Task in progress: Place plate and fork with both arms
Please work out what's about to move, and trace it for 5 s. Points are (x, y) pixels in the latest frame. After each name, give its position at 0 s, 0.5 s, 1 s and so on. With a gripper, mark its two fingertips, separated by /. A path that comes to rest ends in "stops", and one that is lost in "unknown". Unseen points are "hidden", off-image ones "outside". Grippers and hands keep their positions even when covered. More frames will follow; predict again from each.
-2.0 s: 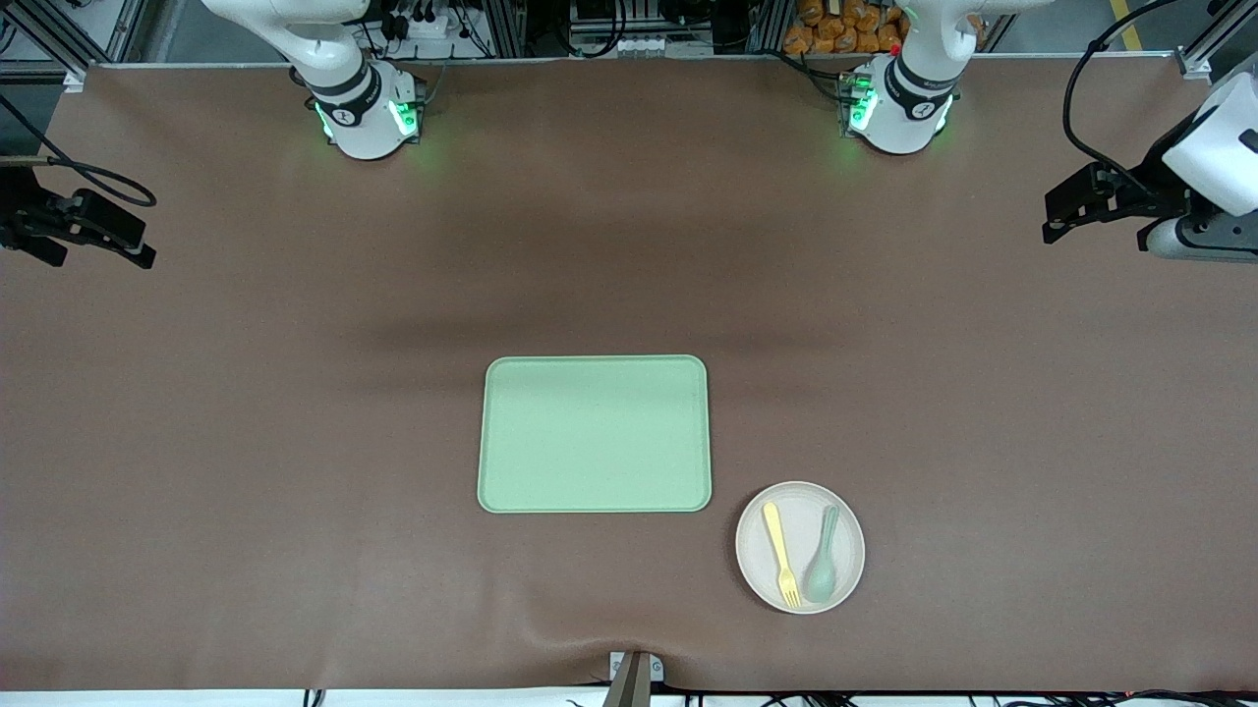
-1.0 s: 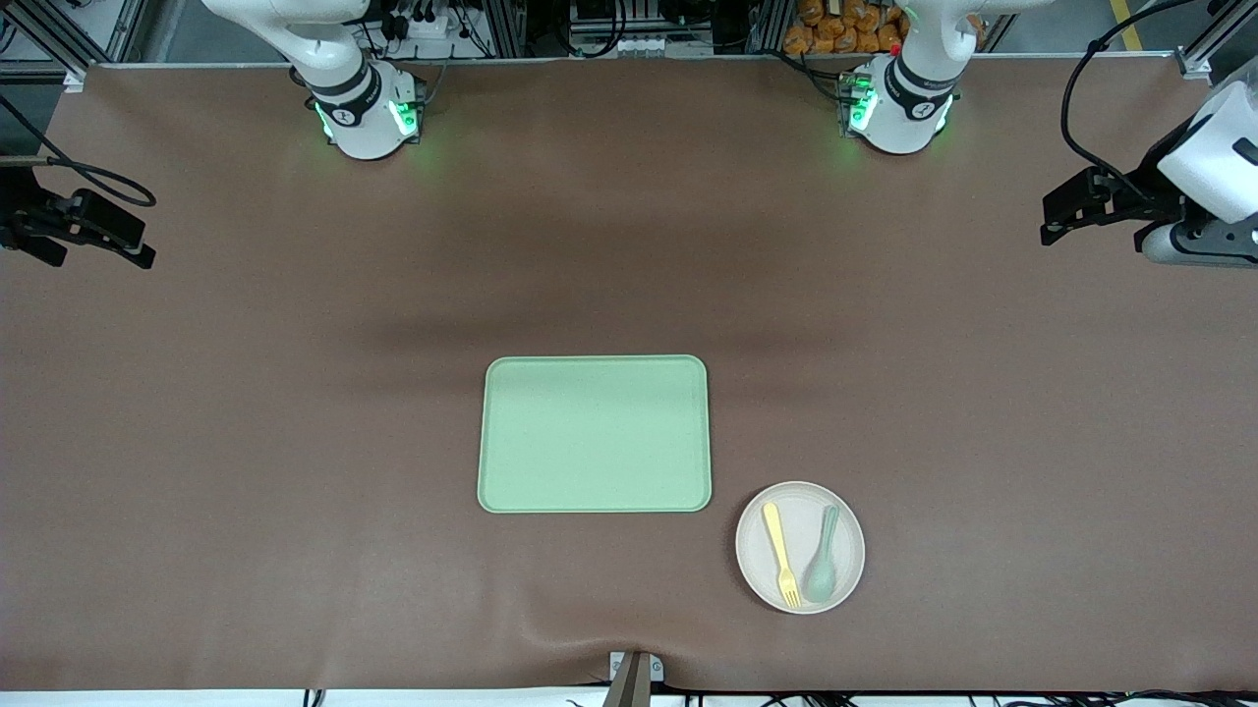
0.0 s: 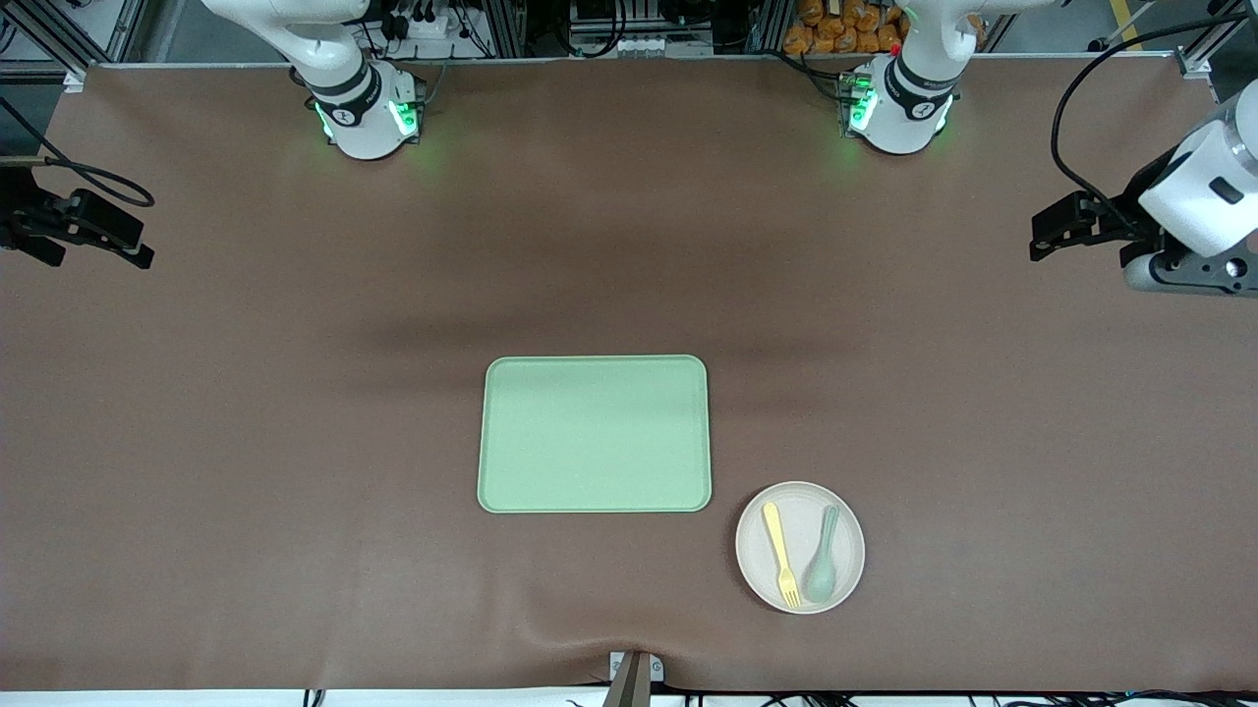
robot's left gripper: (1034, 255)/(1117, 260) (1007, 292)/(1083, 299) (999, 314)/(1073, 320) (946, 391)/(1011, 389) (910, 449)/(970, 444) (897, 500)/(948, 485) (867, 543)/(911, 524) (848, 554)/(893, 538) (837, 549)/(882, 535) (846, 549)/(865, 543) (857, 555)/(861, 554)

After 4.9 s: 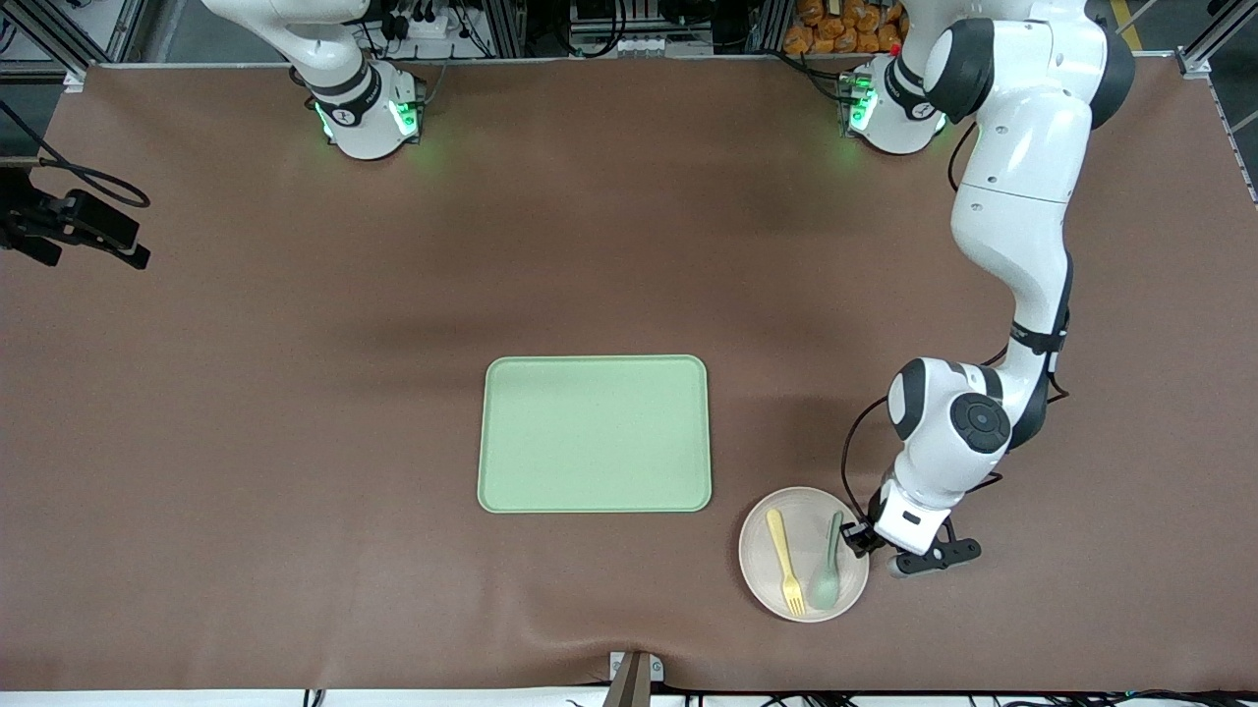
round beige plate: (804, 554) (793, 554) (765, 534) (700, 502) (636, 470) (604, 444) (599, 445) (593, 442) stops
yellow fork: (784, 562) (772, 562) (743, 542) (680, 510) (616, 478) (587, 450) (582, 451) (575, 446) stops
pale green spoon: (830, 564) (820, 564) (796, 542) (731, 510) (665, 478) (631, 452) (622, 455) (612, 457) stops
robot's left gripper: (857, 553)/(862, 552) (851, 551)/(855, 551) (830, 528)/(833, 527) (751, 495)/(755, 494) (695, 465)/(699, 464) (663, 441)/(667, 441) (657, 448)/(660, 447) (641, 444)/(644, 444) (635, 459)/(673, 459) (692, 492)/(746, 485) (790, 516)/(843, 499)
robot's right gripper: (60, 258)/(143, 261) (60, 258)/(143, 261) (60, 258)/(142, 261) (60, 258)/(142, 261) (60, 258)/(142, 261) (60, 258)/(142, 261) (60, 258)/(142, 261) (60, 258)/(142, 261) (62, 258)/(144, 261) (66, 262)/(147, 265) (94, 290)/(170, 293)

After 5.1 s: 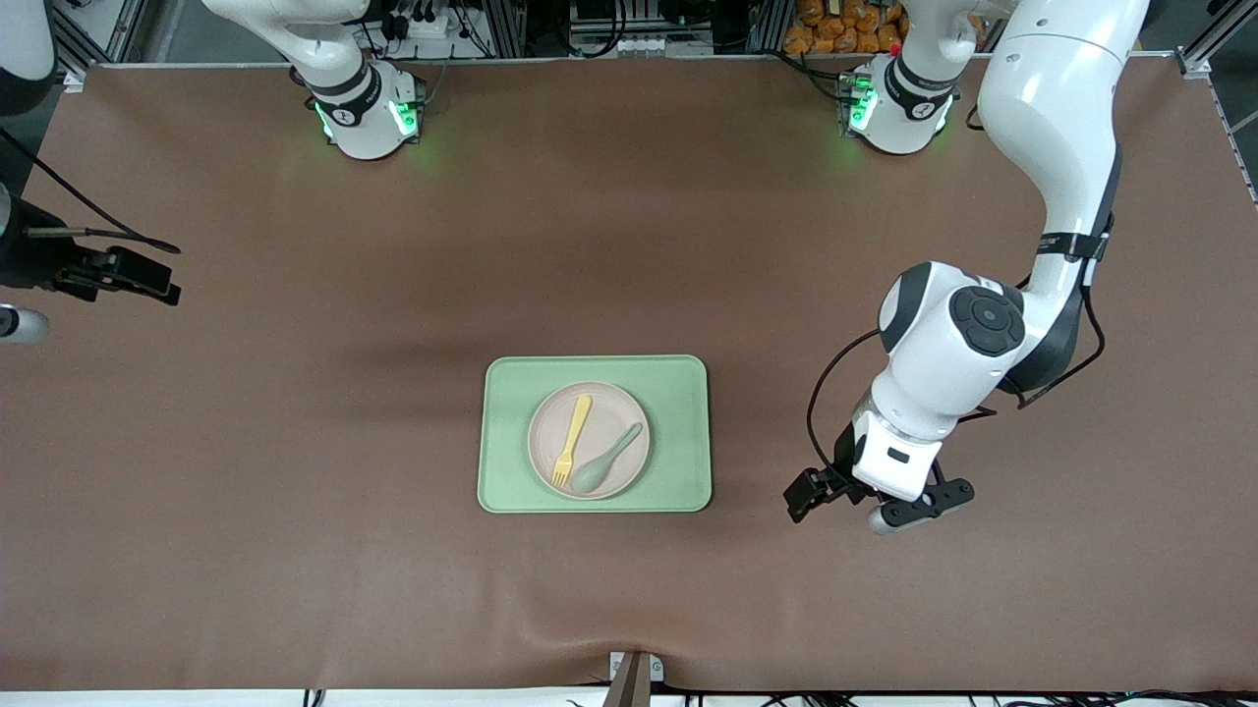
robot's left gripper: (794, 517)/(847, 499) (810, 520)/(862, 501) (822, 522)/(874, 501) (891, 506)/(951, 487) (943, 477)/(1008, 460) (969, 420)/(1041, 405) (1033, 352)/(1113, 344) (1053, 289)/(1138, 288) (1092, 245)/(1179, 251) (1088, 204)/(1177, 220) (1061, 202)/(1149, 217)
robot's right gripper: (98, 294)/(174, 297) (153, 340)/(223, 342) (269, 393)/(335, 398) (375, 428)/(437, 436) (479, 439)/(531, 447) (529, 448)/(569, 454) (544, 437)/(580, 441) (546, 438)/(578, 443) (552, 436)/(580, 441) (560, 435)/(582, 439) (566, 439)/(575, 441)

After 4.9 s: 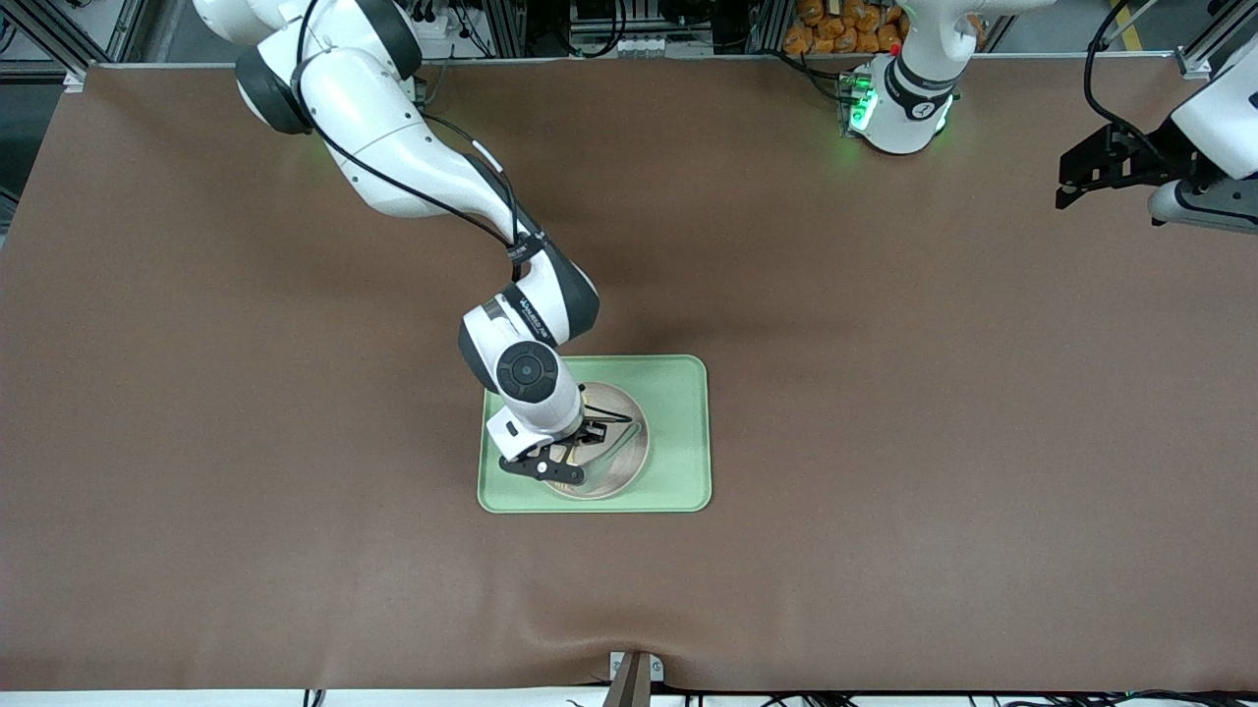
yellow fork: (572, 440) (568, 440) (562, 438) (534, 450) (506, 462) (503, 458) (505, 452) stops
robot's left gripper: (1061, 203)/(1150, 217) (1092, 200)/(1182, 211) (1105, 203)/(1195, 212) (1104, 208)/(1195, 217) (1101, 212)/(1191, 221) (1102, 214)/(1192, 222) (1102, 215)/(1192, 224) (1103, 218)/(1194, 226) (1105, 222)/(1196, 230) stops
robot's right gripper: (566, 439)/(576, 440) (563, 439)/(572, 440) (557, 435)/(565, 437) (524, 457)/(533, 458) (496, 469)/(505, 469) (502, 460)/(510, 460) (500, 448)/(508, 448) (487, 449)/(519, 447) (446, 454)/(500, 454) (366, 465)/(423, 472) (265, 418)/(328, 430)

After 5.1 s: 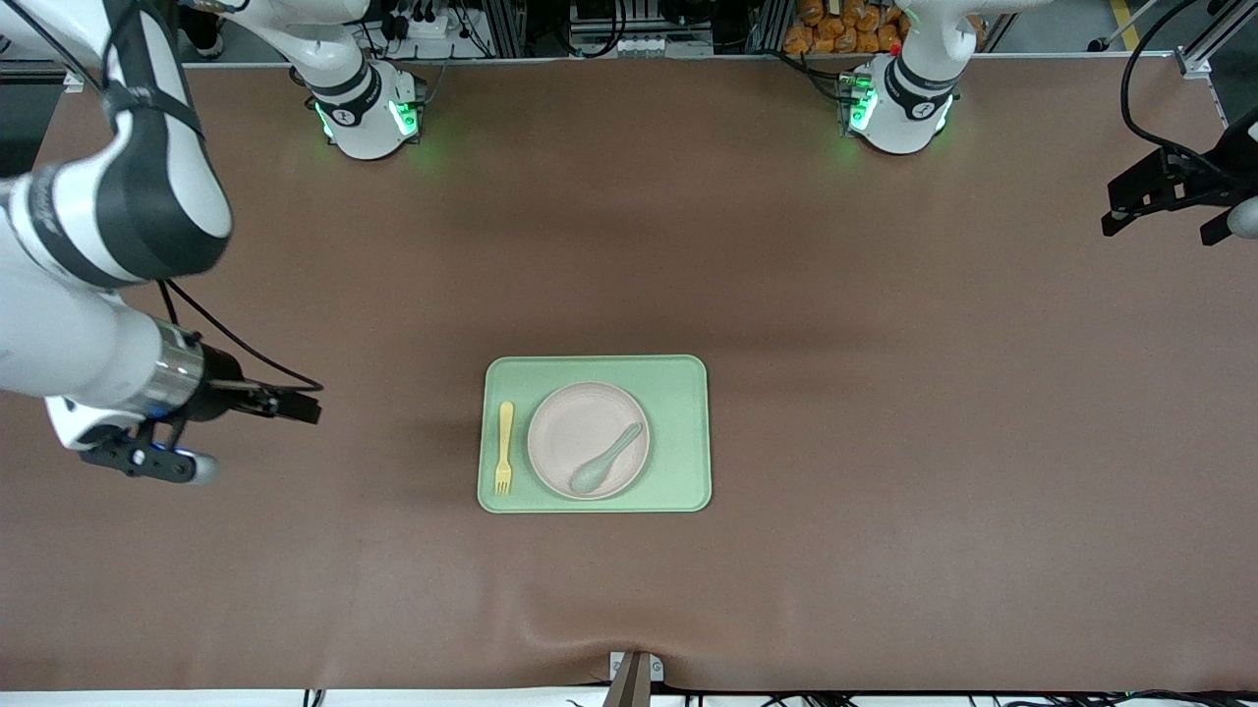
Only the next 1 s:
robot's left gripper: (1107, 230)/(1198, 238) (1100, 228)/(1190, 236) (1063, 218)/(1150, 229)
robot's right gripper: (251, 403)/(315, 416) (149, 337)/(219, 356) (129, 279)/(202, 297)

